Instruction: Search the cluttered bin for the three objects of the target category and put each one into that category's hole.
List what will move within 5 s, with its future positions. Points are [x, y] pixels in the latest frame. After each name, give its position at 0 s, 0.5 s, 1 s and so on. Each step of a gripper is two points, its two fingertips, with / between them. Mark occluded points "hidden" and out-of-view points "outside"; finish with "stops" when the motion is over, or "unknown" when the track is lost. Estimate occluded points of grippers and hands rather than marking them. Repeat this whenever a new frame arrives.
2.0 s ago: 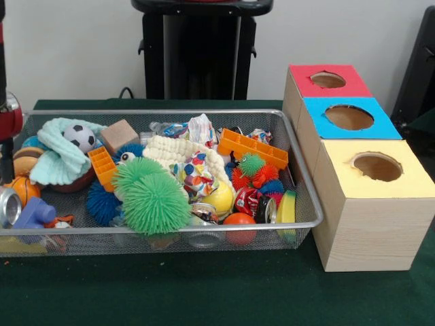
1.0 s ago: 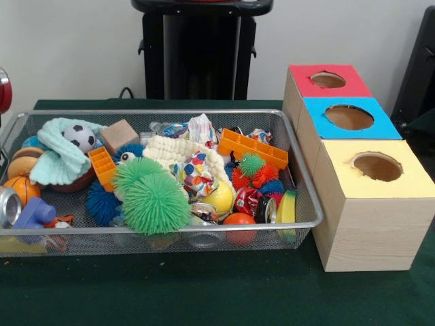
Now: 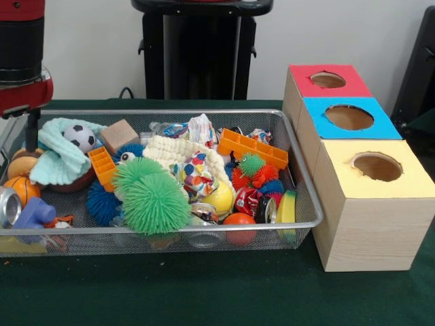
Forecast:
purple toy block: [33, 219] [33, 219] [33, 219] [33, 219] [33, 219] [33, 219] [25, 222] [18, 225] stops
gripper: [23, 154]/outside [43, 150]/[18, 161] [65, 158]/[42, 170] [77, 181]/[55, 193] [89, 193]/[69, 206] [87, 199]/[67, 212] [66, 207]/[43, 219] [56, 203]/[31, 215] [55, 203]/[30, 215] [51, 205]/[26, 217] [57, 211]/[34, 223]

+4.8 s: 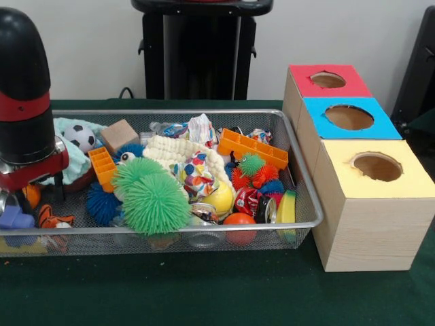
orange plush tiger: [55, 228] [60, 229] [74, 230] [70, 228] [61, 217] [42, 174] [39, 135] [89, 92] [234, 42] [317, 20] [320, 21]
gripper: [53, 207]/[29, 219] [64, 218]/[41, 231] [77, 228]/[56, 241] [61, 234]/[61, 234] [55, 229]/[55, 229] [33, 180]/[33, 180] [24, 143]/[24, 143] [59, 105]/[59, 105] [205, 55]/[205, 55] [300, 31]/[300, 31] [299, 31]/[299, 31]

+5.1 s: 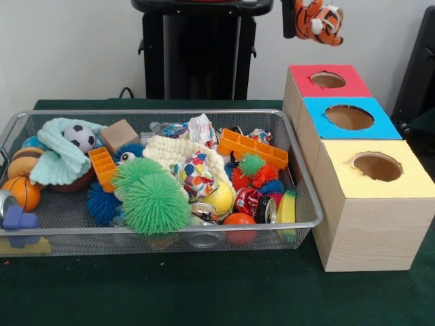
orange plush tiger: [317, 22] [303, 40] [298, 61] [299, 68] [301, 67] [302, 66] [305, 62] [310, 56] [315, 62] [314, 76] [316, 79]
gripper: [294, 34]/[294, 34] [281, 51]/[281, 51] [276, 71]/[276, 71] [277, 76]/[277, 76] [278, 74]/[278, 74] [279, 74]/[279, 74] [282, 68]/[282, 68] [288, 61]/[288, 61] [295, 67]/[295, 67] [290, 83]/[290, 83] [291, 86]/[291, 86]

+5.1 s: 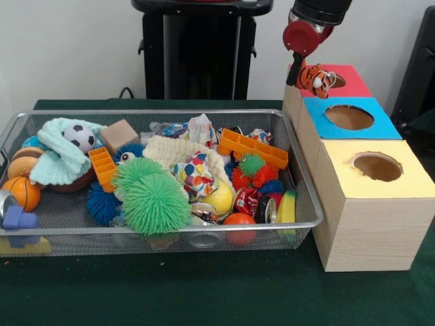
orange plush tiger: [316, 80] [315, 74] [316, 70] [322, 68] [327, 65] [325, 67] [322, 70] [321, 71] [321, 71] [325, 73] [326, 73]
gripper: [293, 84]/[293, 84] [294, 78]/[294, 78] [291, 74]/[291, 74] [302, 70]/[302, 70] [310, 69]/[310, 69] [306, 68]/[306, 68] [302, 74]/[302, 74] [302, 73]/[302, 73] [300, 74]/[300, 74] [301, 72]/[296, 78] [301, 72]/[296, 78]

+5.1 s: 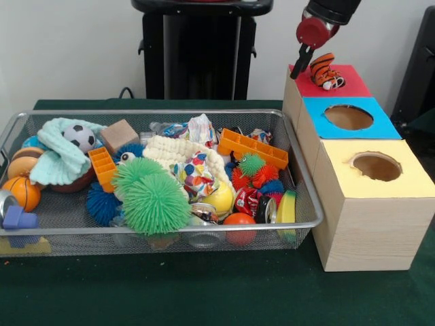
gripper: [301, 72]/[296, 78] [290, 71]/[282, 77] [251, 38]/[235, 44] [221, 28]/[200, 35] [190, 52]/[190, 52] [186, 84]/[186, 84] [149, 114]/[149, 114] [154, 97]/[154, 97] [209, 107]/[209, 107] [212, 91]/[212, 91] [206, 71]/[206, 71]

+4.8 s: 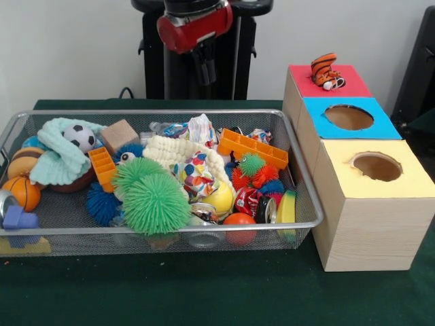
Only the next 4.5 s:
gripper: [208, 84]/[208, 84] [209, 62]/[209, 62] [231, 33]/[231, 33] [242, 18]/[242, 18] [253, 17]/[253, 17] [271, 17]/[271, 17] [279, 30]/[279, 30] [284, 53]/[284, 53] [277, 61]/[277, 61] [274, 59]/[274, 59]

